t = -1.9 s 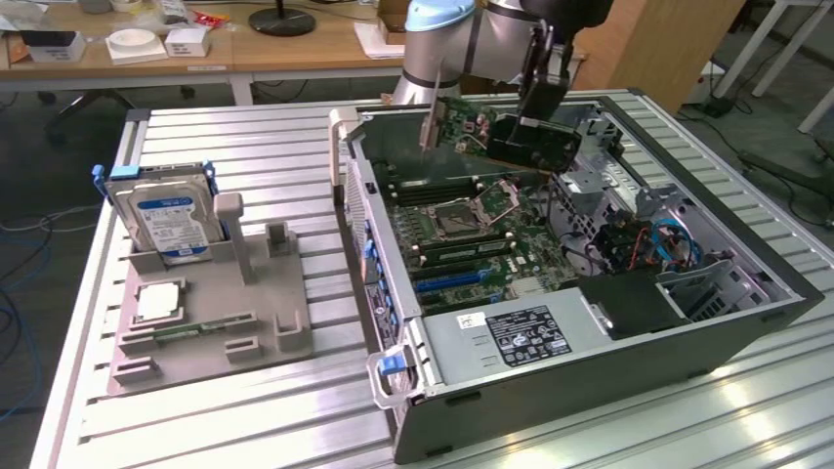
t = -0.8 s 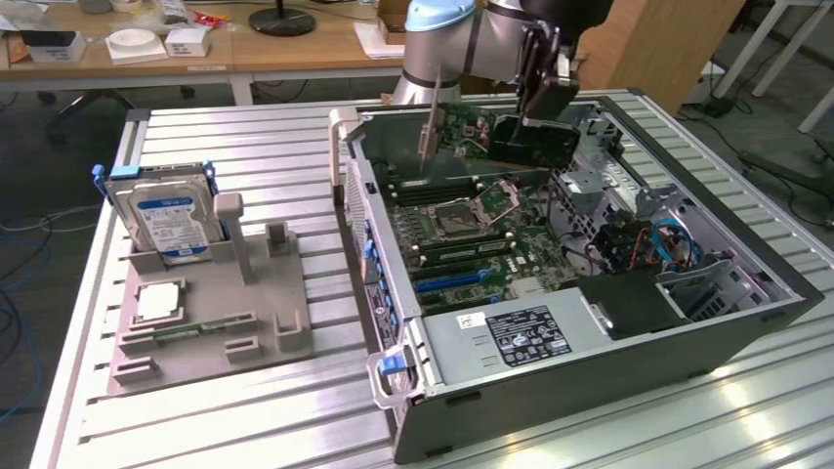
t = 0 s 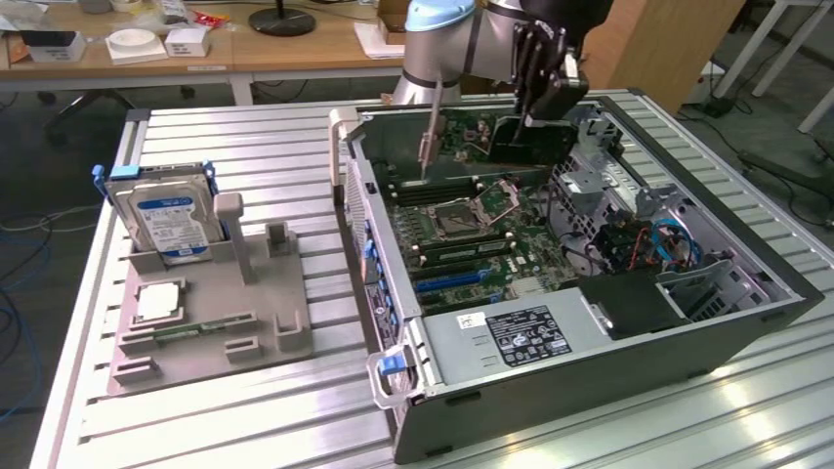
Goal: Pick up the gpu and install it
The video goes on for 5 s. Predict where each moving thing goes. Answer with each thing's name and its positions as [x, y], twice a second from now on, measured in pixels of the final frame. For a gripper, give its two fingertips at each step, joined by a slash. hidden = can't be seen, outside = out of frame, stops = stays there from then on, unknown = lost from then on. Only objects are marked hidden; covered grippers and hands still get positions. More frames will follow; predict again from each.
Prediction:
graphics card: [498, 139] [499, 141] [500, 143] [501, 145] [501, 148] [499, 154] [496, 159] [494, 163] [493, 166] stops
gripper: [517, 134]/[521, 144] [516, 135]/[522, 144] [516, 136]/[522, 145] [518, 137]/[525, 146] [521, 139]/[528, 148] [518, 144]/[526, 153] [516, 150]/[523, 159] [515, 154]/[522, 163] [515, 155]/[521, 165] stops

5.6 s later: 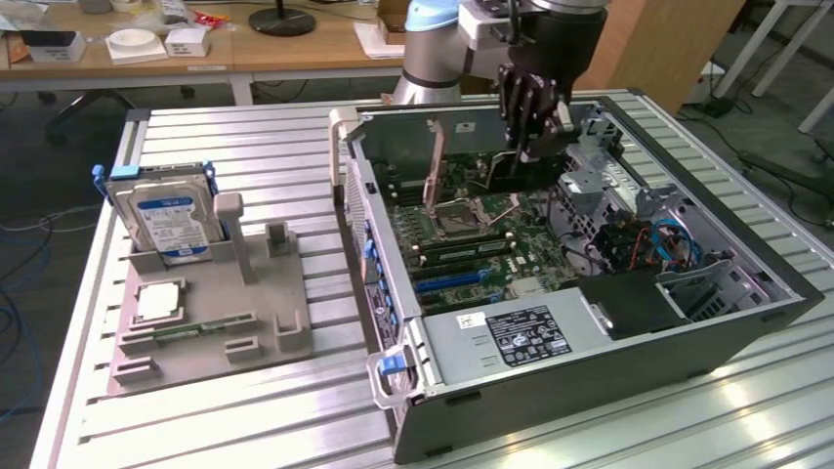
graphics card: [490, 176] [489, 180] [488, 183] [486, 186] [484, 189] [483, 192] [482, 195] [481, 198] [481, 202] [480, 205] [480, 209]
gripper: [511, 166]/[518, 175] [510, 169]/[516, 179] [509, 173]/[515, 182] [508, 177]/[513, 186] [506, 179]/[511, 188] [504, 181]/[510, 191] [504, 184]/[509, 193] [503, 187]/[509, 196] [503, 191]/[509, 200] [502, 195]/[508, 205] [501, 199]/[507, 209]

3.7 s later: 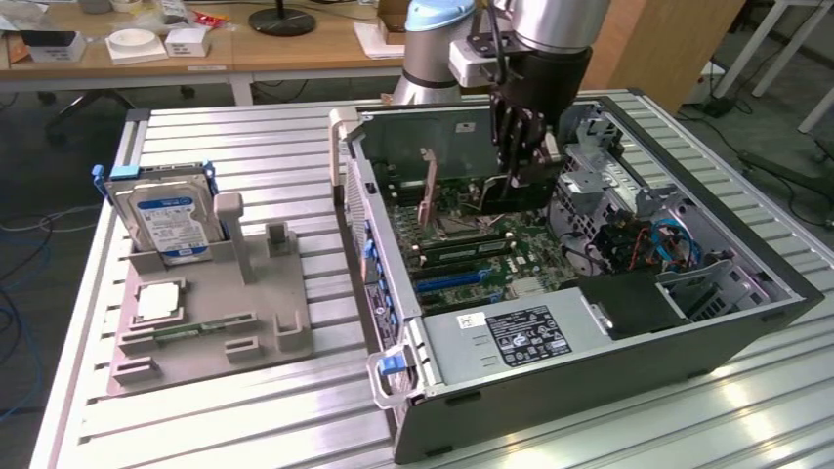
graphics card: [481, 199] [480, 203] [480, 207] [479, 210] [479, 212] [478, 214] [477, 216] [475, 219] [473, 222] stops
gripper: [503, 189]/[509, 198] [503, 193]/[509, 202] [502, 197]/[507, 207] [501, 200]/[507, 209] [500, 201]/[506, 211] [497, 203]/[503, 212] [496, 205]/[502, 214] [495, 208]/[501, 217] [492, 211]/[497, 220] [489, 213]/[494, 223] [488, 217]/[493, 226]

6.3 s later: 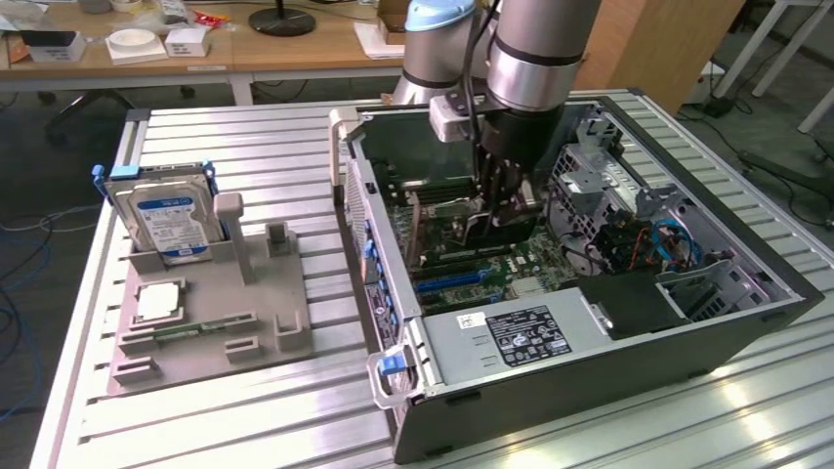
graphics card: [468, 234] [467, 238] [464, 241] [462, 245] [460, 247] [459, 249] [458, 251] [457, 253] stops
gripper: [487, 225]/[492, 234] [486, 228]/[491, 238] [483, 231]/[488, 241] [479, 235]/[484, 245] [478, 239]/[482, 248] [476, 241]/[481, 251] [474, 243]/[479, 253] [474, 245]/[478, 255] stops

